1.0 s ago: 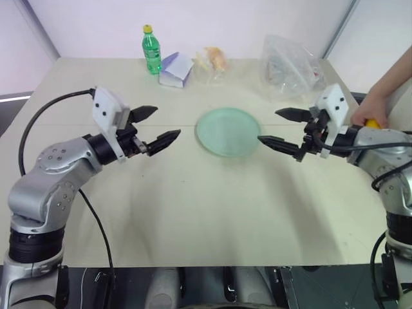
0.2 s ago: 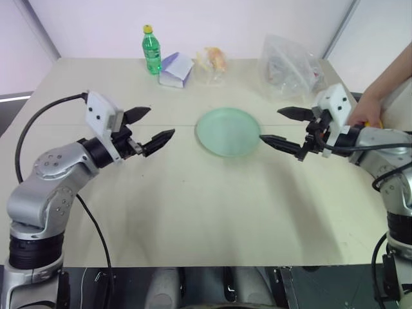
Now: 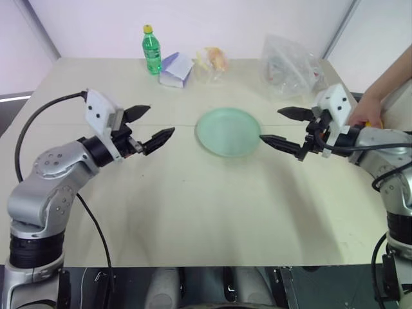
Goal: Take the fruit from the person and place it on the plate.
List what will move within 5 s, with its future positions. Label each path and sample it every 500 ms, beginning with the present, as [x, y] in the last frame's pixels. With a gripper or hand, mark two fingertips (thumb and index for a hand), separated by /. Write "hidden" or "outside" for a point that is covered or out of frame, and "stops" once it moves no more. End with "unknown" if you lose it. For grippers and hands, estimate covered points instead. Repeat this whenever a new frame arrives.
yellow banana: [377, 131] [348, 92] [201, 77] [203, 80] [204, 79] [204, 79] [204, 76] [211, 89] [223, 117] [221, 123] [216, 120]
left gripper: [151, 107]/[175, 128] [152, 106]/[176, 129] [154, 108]/[178, 130] [169, 94]/[188, 107] [186, 83]/[199, 86] [204, 84]/[213, 82] [208, 91]/[217, 88] [215, 105]/[222, 102] [226, 127]/[233, 124] [228, 132]/[238, 127] [225, 126]/[237, 119]
right gripper: [277, 111]/[259, 136] [276, 116]/[258, 140] [276, 115]/[257, 139] [274, 110]/[255, 135] [273, 107]/[253, 132] [272, 106]/[252, 131] [272, 105]/[252, 130] [271, 107]/[251, 133] [273, 113]/[251, 138] stops
person's hand: [376, 129]/[349, 126] [337, 74]/[321, 87] [202, 64]/[190, 65] [203, 65]/[192, 68] [203, 60]/[193, 64] [204, 58]/[193, 62] [214, 44]/[201, 44] [287, 70]/[263, 62] [381, 140]/[343, 130] [387, 148]/[344, 136] [386, 149]/[341, 136]

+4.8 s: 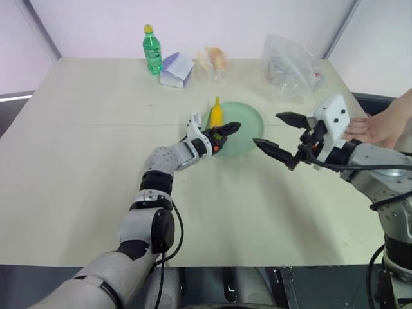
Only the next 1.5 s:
left gripper: [228, 133]/[241, 124] [220, 116]/[232, 111] [183, 102]/[203, 109] [158, 95]/[182, 113]

